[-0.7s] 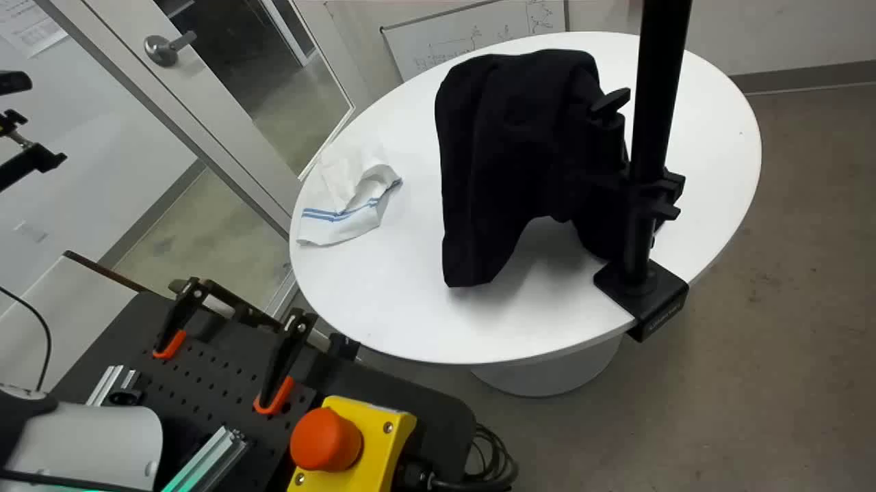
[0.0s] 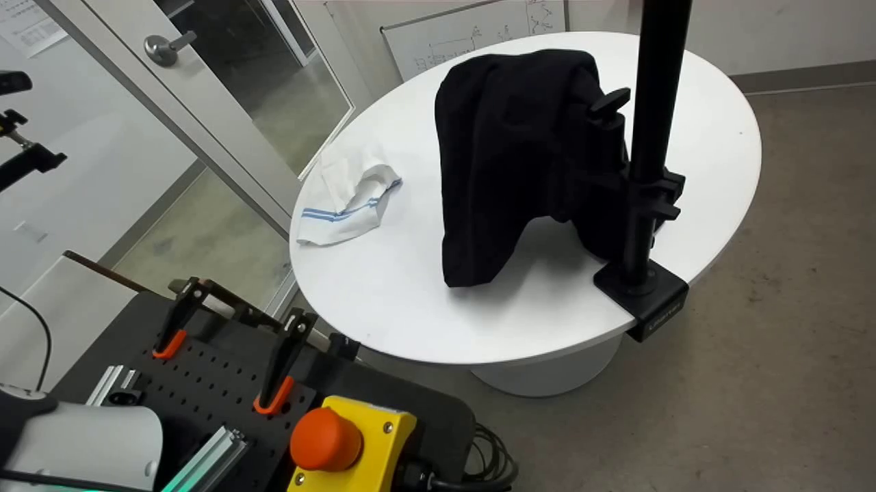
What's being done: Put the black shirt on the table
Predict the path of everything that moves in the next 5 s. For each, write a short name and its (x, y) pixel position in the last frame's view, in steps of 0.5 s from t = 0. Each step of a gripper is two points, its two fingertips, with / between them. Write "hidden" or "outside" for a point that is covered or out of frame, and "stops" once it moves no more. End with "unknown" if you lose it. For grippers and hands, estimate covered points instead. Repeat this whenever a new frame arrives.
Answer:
robot gripper: outside outside outside outside outside (493, 11)/(471, 11) (517, 21)/(492, 19) (534, 41)/(508, 35) (549, 57)/(524, 52) (556, 65)/(540, 64) (557, 68)/(548, 67)

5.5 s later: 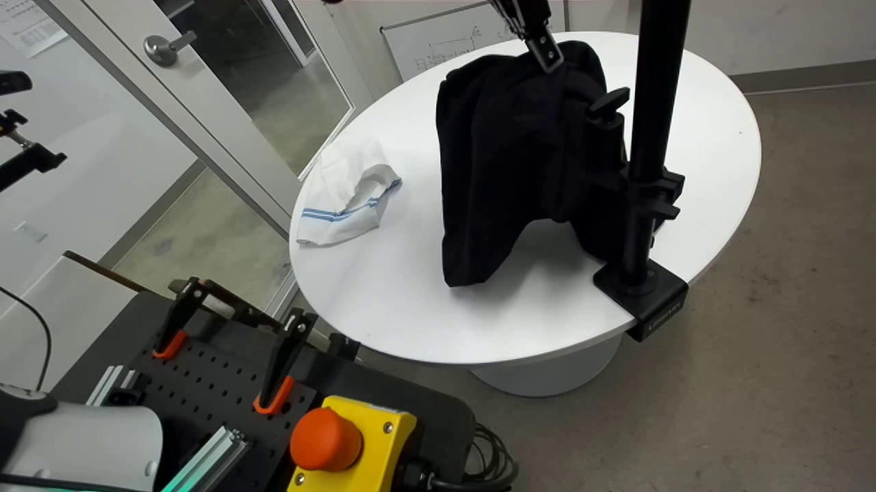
black shirt: (528, 154) (516, 116) (450, 36) (365, 22) (309, 71) (317, 117) (335, 155) (369, 172) (387, 160) (394, 155) (405, 183)
robot gripper: (556, 66)/(549, 64) (516, 4)/(509, 4) outside outside outside outside (310, 34)/(305, 32) (345, 58)/(340, 56) (364, 49)/(359, 48) (371, 46)/(366, 45) (358, 55)/(359, 50)

